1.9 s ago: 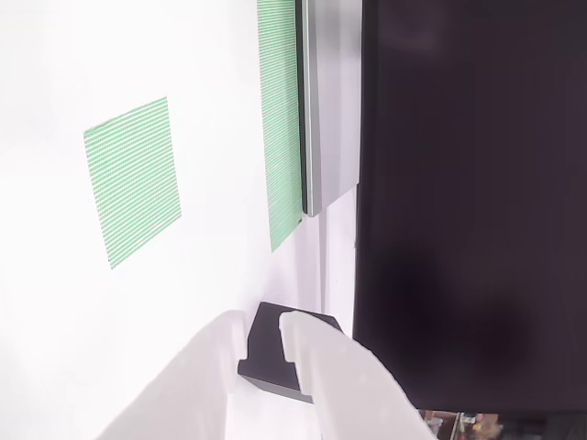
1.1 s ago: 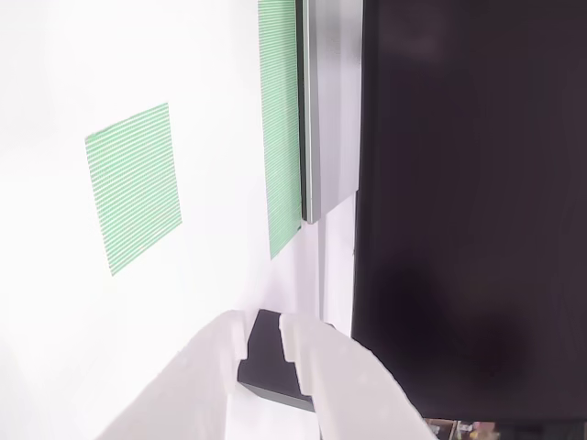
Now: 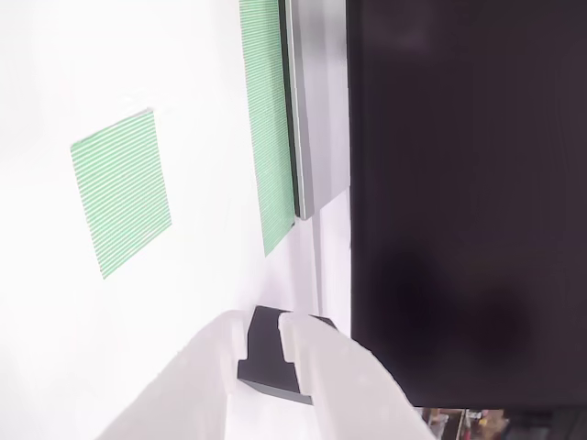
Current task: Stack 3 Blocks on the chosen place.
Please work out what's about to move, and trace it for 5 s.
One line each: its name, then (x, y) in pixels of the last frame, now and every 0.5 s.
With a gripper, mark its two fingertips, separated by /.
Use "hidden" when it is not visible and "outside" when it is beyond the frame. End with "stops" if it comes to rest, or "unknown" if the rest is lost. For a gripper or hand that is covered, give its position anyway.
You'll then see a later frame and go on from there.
black cube with rounded edges: (287, 356) (138, 278) (149, 52) (305, 64) (358, 94) (378, 112) (386, 209) (344, 249) (336, 231) (339, 251) (332, 239)
white robot gripper: (241, 313)/(283, 314) (241, 313)/(283, 314) (241, 312)/(302, 312) (239, 312)/(464, 309) (240, 312)/(507, 309) (241, 312)/(511, 310) (241, 312)/(509, 310) (239, 312)/(492, 308) (240, 312)/(453, 305) (241, 312)/(491, 308) (241, 312)/(506, 309)

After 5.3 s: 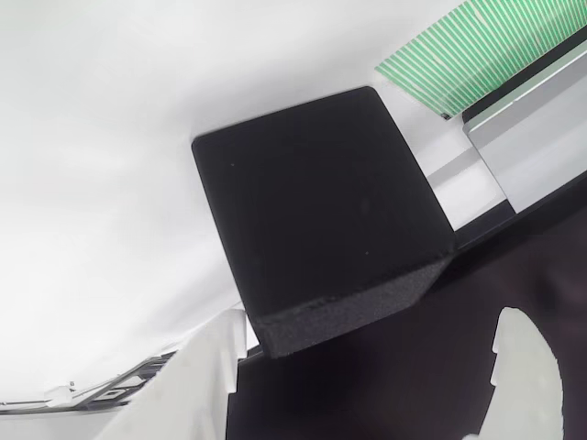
black cube with rounded edges: (323, 220) (361, 308) (360, 303) (345, 272) (305, 154) (379, 132) (358, 257) (369, 289) (404, 344) (379, 289) (374, 155)
white robot gripper: (241, 312)/(506, 309) (241, 312)/(508, 310) (241, 312)/(469, 306) (240, 312)/(457, 305) (241, 312)/(535, 314) (241, 312)/(547, 317) (240, 312)/(539, 315) (241, 312)/(538, 315) (241, 311)/(537, 314) (241, 311)/(536, 314) (241, 312)/(524, 312)

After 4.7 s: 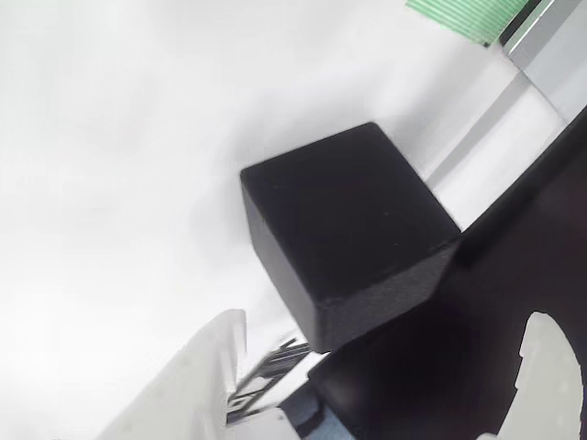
black cube with rounded edges: (349, 234) (404, 146) (495, 217) (505, 223) (470, 162) (389, 247) (376, 283) (366, 305) (353, 283) (350, 279) (351, 264)
white robot gripper: (241, 312)/(536, 313) (241, 312)/(520, 312) (241, 312)/(520, 312) (241, 312)/(520, 312) (241, 312)/(520, 312) (241, 312)/(520, 312) (241, 312)/(520, 312) (240, 311)/(518, 311) (236, 311)/(492, 308) (235, 311)/(482, 307) (235, 311)/(480, 307)

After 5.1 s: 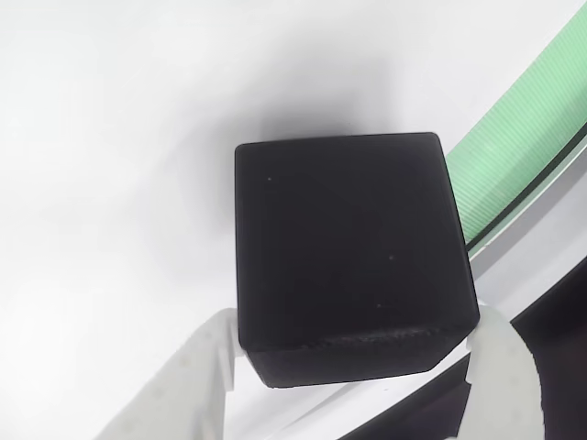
black cube with rounded edges: (351, 260) (351, 260) (351, 260) (352, 269) (352, 293) (354, 300) (356, 307) (356, 359) (322, 305) (237, 288) (140, 286)
white robot gripper: (235, 311)/(480, 307) (235, 311)/(480, 307) (235, 311)/(480, 307) (235, 311)/(480, 307) (235, 311)/(480, 307) (236, 311)/(482, 307) (237, 311)/(484, 307) (240, 311)/(509, 309) (241, 310)/(515, 310) stops

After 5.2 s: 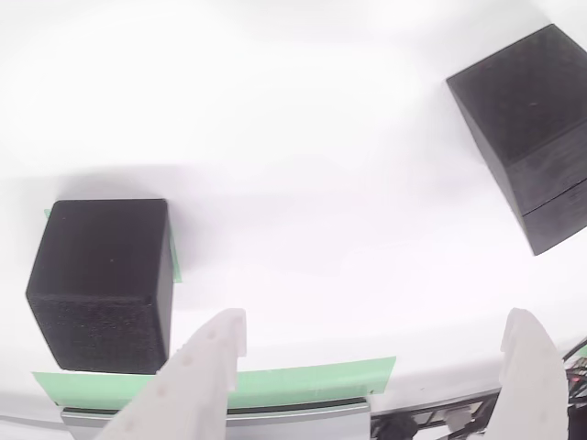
black cube with rounded edges: (102, 286) (61, 328) (44, 404) hidden hidden hidden hidden hidden hidden hidden (221, 285)
black cube with seam: (551, 135) (473, 143) (314, 139) (283, 196) (314, 238) (344, 280) (378, 323) (373, 326) (362, 313) stops
white robot gripper: (241, 311)/(515, 310) (241, 311)/(515, 310) (241, 311)/(515, 310) (241, 311)/(517, 310) (241, 311)/(535, 314) (240, 311)/(553, 318) (240, 311)/(563, 320) (236, 311)/(524, 313) (233, 310)/(496, 308) stops

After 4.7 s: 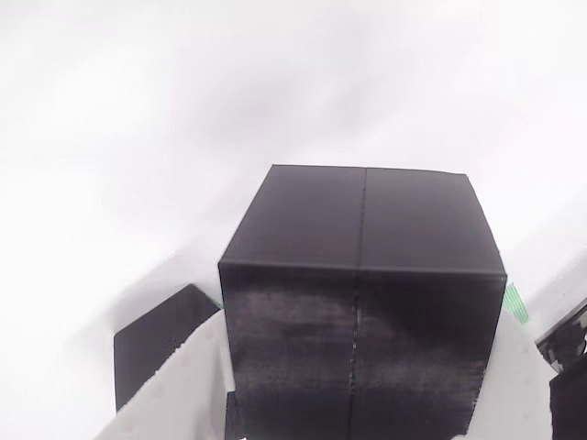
black cube with rounded edges: (186, 368) (244, 230) (334, 159) (344, 154) (354, 149) (358, 140) (360, 141) (363, 157) (365, 175) (380, 172) (467, 207)
black cube with seam: (362, 310) (362, 310) (362, 310) (362, 310) (362, 310) (362, 310) (362, 311) (361, 298) (366, 294) (387, 283) (470, 299)
white robot gripper: (233, 310)/(494, 307) (233, 310)/(494, 307) (233, 310)/(494, 307) (233, 310)/(494, 307) (233, 310)/(494, 307) (233, 310)/(494, 307) (233, 310)/(494, 307) (233, 311)/(502, 309) (234, 311)/(520, 311) (237, 311)/(563, 318) (239, 311)/(564, 319)

